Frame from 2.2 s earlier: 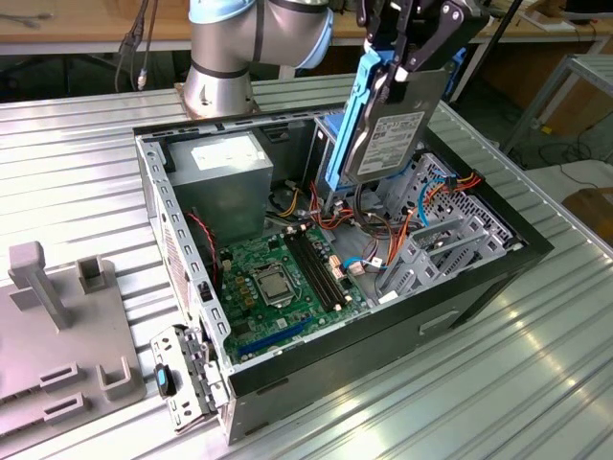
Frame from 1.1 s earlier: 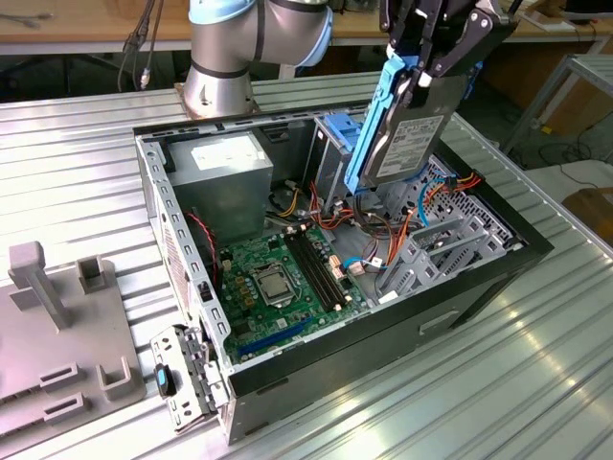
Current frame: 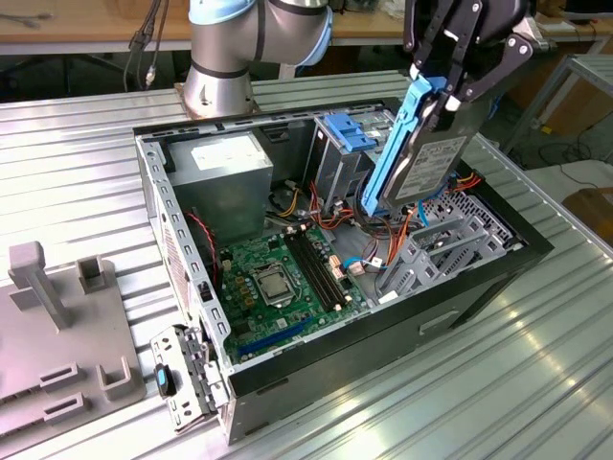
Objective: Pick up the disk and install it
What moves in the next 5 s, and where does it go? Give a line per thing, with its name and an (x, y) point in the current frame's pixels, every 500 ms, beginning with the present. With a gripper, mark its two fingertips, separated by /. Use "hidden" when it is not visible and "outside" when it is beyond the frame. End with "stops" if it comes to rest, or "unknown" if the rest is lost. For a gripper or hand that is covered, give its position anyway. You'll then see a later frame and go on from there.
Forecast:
hard disk in blue caddy: (430, 142) (441, 146) (450, 149) (460, 151) (467, 152) (473, 154) (477, 156) (484, 158) (483, 174) (481, 190) (480, 190)
gripper: (423, 109)/(441, 126) (434, 112)/(453, 128) (444, 114)/(463, 131) (452, 116)/(471, 132) (463, 115)/(482, 131) (469, 117)/(488, 133) (474, 119)/(494, 135) (482, 122)/(501, 138) (480, 148)/(499, 164) (479, 155)/(498, 171) (479, 154)/(497, 171)

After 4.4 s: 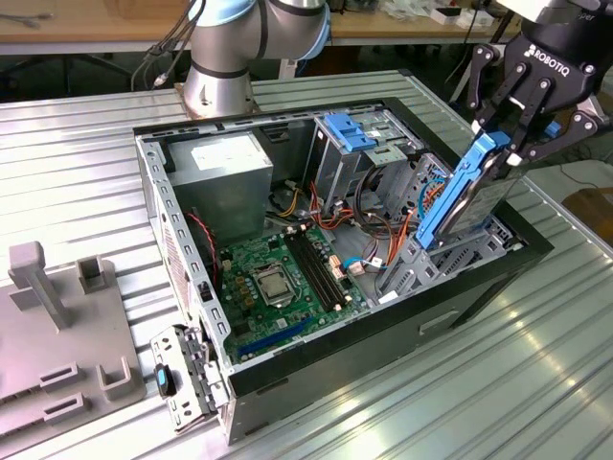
gripper: (479, 155)/(498, 171) (479, 154)/(497, 171) (479, 154)/(497, 171) (479, 155)/(497, 171) (478, 155)/(496, 172) (477, 157)/(495, 174) (476, 159)/(493, 175) (474, 161)/(492, 178) stops

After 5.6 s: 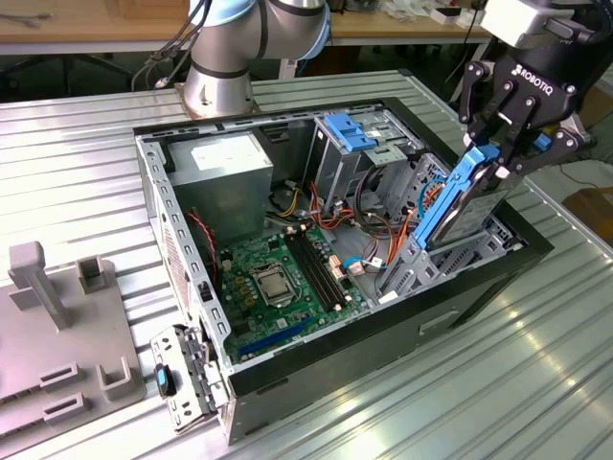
hard disk in blue caddy: (471, 199) (471, 201) (470, 201) (469, 203) (468, 204) (466, 206) (465, 207) (465, 209) stops
gripper: (471, 167)/(488, 183) (470, 168)/(487, 184) (469, 170)/(486, 186) (468, 171)/(485, 187) (467, 172)/(484, 189) (466, 174)/(483, 190) (465, 176)/(481, 192) (464, 177)/(480, 193) (463, 179)/(479, 195) stops

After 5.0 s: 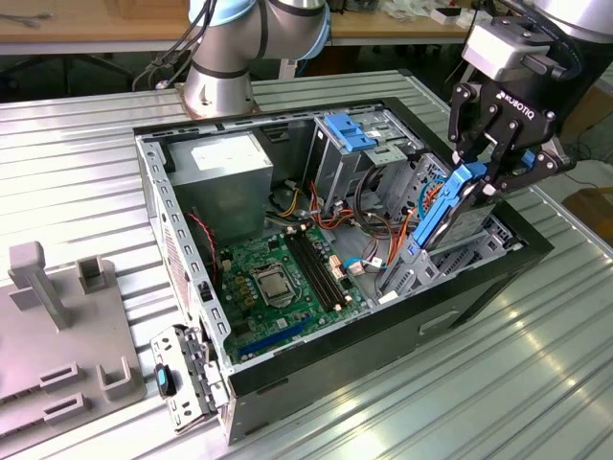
hard disk in blue caddy: (463, 212) (461, 214) (460, 215) (460, 216) (459, 217) (458, 218) (458, 220) (457, 221) stops
gripper: (461, 182)/(477, 198) (460, 183)/(476, 199) (459, 185)/(475, 201) (458, 186)/(474, 202) (457, 187)/(473, 204) (456, 189)/(472, 205) (455, 191)/(470, 207) (454, 192)/(469, 209) (452, 194)/(468, 210) stops

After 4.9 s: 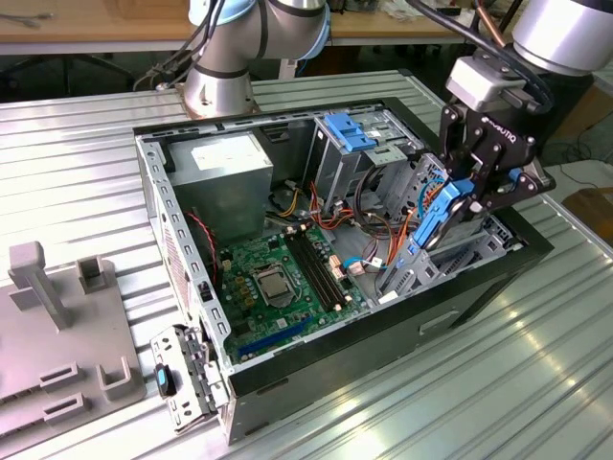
hard disk in blue caddy: (454, 224) (453, 226) (452, 227) (451, 229) (451, 230) (449, 231) (449, 232) (448, 233) stops
gripper: (451, 197)/(466, 213) (449, 199)/(464, 215) (448, 200)/(463, 216) (447, 202)/(462, 218) (446, 203)/(461, 219) (445, 205)/(460, 221) (444, 206)/(459, 222) (444, 207)/(458, 223) (442, 209)/(457, 225) stops

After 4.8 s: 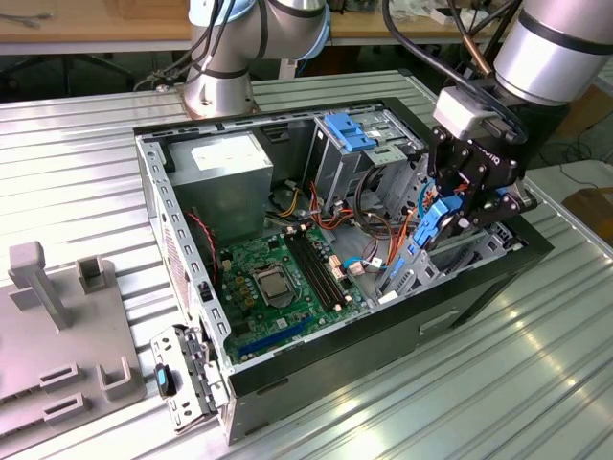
hard disk in blue caddy: (446, 236) (445, 238) (444, 239) (443, 241) (442, 242) (440, 245) (436, 251) (432, 258) stops

